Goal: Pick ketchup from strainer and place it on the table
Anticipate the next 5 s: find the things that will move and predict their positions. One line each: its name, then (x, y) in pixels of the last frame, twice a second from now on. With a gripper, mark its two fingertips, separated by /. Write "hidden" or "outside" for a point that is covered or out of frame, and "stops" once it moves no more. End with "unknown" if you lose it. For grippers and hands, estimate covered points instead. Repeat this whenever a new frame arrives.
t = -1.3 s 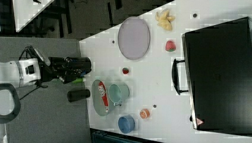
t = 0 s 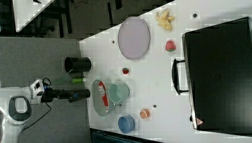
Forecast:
red ketchup bottle: (103, 95) (103, 95) (103, 95) (103, 95) (102, 95) (100, 94) (101, 86) (105, 76) (113, 71) (131, 76) (149, 82)
robot gripper: (78, 97)/(78, 93) (79, 97)/(79, 93) (95, 96)/(94, 94) (104, 96)/(103, 94) (106, 96)/(105, 94) (104, 95)/(103, 93) (106, 89)/(104, 86) (109, 80)/(107, 77) (116, 75)/(115, 72) (134, 82)/(133, 78) (151, 88)/(151, 84)

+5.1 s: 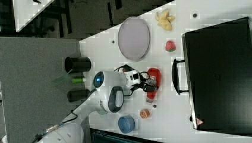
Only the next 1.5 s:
robot gripper: (156, 89)/(155, 85) (124, 88)/(123, 78) (92, 87)/(91, 72) (74, 87)/(72, 68)

